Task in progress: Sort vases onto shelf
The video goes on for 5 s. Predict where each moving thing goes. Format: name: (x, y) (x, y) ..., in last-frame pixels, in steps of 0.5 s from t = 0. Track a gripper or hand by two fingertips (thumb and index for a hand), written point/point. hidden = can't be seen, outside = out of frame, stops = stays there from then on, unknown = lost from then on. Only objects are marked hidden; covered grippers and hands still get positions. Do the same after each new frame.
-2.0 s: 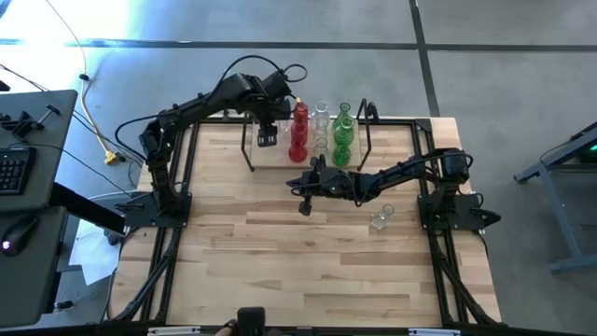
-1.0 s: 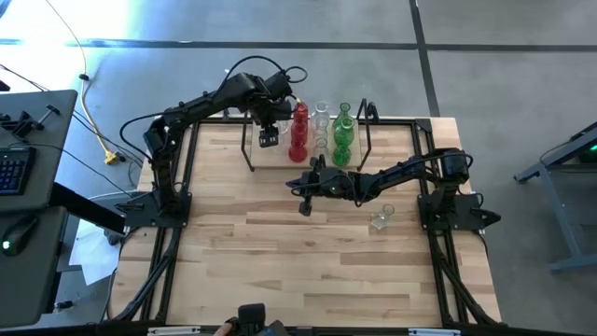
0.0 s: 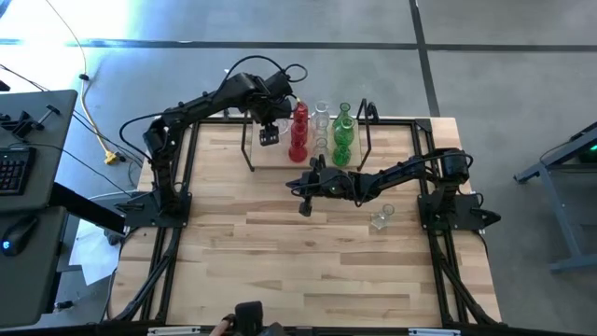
robot's left gripper: (271, 119)/(273, 133) (272, 119)/(273, 133) (271, 140)/(271, 141) (274, 140)/(274, 140) (277, 134)/(277, 134) (269, 137)/(269, 137) (266, 128)/(266, 128) (269, 128)/(269, 128) (278, 143)/(278, 143) (279, 135)/(279, 135) (278, 132)/(278, 132)

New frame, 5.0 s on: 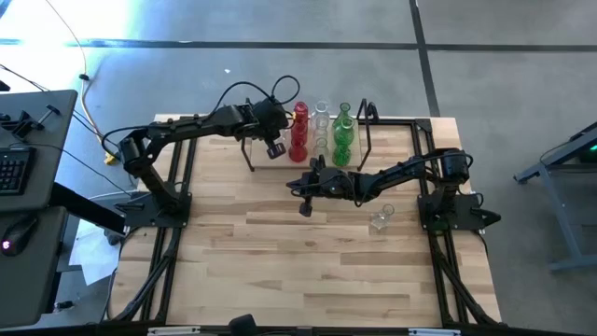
small clear glass vase: (382, 217) (382, 217) (382, 217) hidden (382, 217) (379, 216) (376, 215) (351, 213) (302, 202) (285, 176) (278, 155)
robot's left gripper: (278, 132)/(278, 132) (275, 137)/(275, 137) (283, 142)/(283, 142) (267, 162)/(267, 162) (259, 177)/(259, 177) (259, 177)/(259, 177) (259, 178)/(259, 178) (258, 176)/(258, 176) (257, 174)/(257, 174) (253, 162)/(253, 162) (237, 152)/(237, 152)
robot's right gripper: (287, 185)/(287, 185) (287, 186)/(287, 186) (287, 188)/(287, 188) (314, 203)/(314, 203) (361, 236)/(361, 236) (383, 227)/(391, 223) (372, 210)/(385, 204) (338, 210)/(342, 207) (300, 196)/(304, 193) (275, 169)/(280, 166) (273, 150)/(278, 147)

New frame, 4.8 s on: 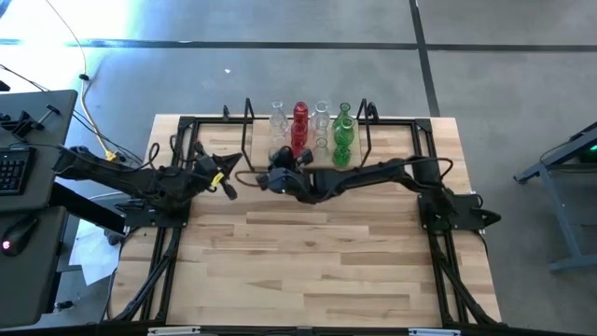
robot's left gripper: (243, 154)/(243, 154) (235, 154)/(235, 154) (235, 154)/(235, 154) (235, 154)/(235, 154) (235, 155)/(235, 155) (235, 155)/(235, 155) (235, 155)/(235, 155) (236, 157)/(236, 157) (239, 163)/(239, 163) (252, 184)/(252, 184) (255, 192)/(255, 192)
robot's right gripper: (271, 156)/(276, 153) (274, 147)/(278, 144) (273, 146)/(277, 143) (271, 145)/(277, 142) (269, 143)/(279, 138) (266, 142)/(278, 135) (264, 139)/(276, 132) (266, 147)/(274, 138) (267, 177)/(267, 176) (318, 183)/(318, 183) (357, 185)/(357, 185)

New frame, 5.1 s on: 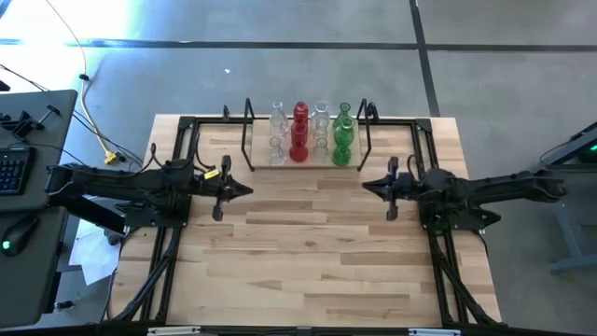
human hand: outside outside outside outside outside outside outside outside outside (0, 254)/(13, 246) (0, 242)/(12, 232)
robot's left gripper: (254, 191)/(254, 191) (244, 189)/(244, 189) (234, 188)/(234, 188) (236, 179)/(236, 179) stops
robot's right gripper: (362, 185)/(362, 185) (378, 182)/(378, 182) (375, 181)/(375, 181) (376, 171)/(376, 171) stops

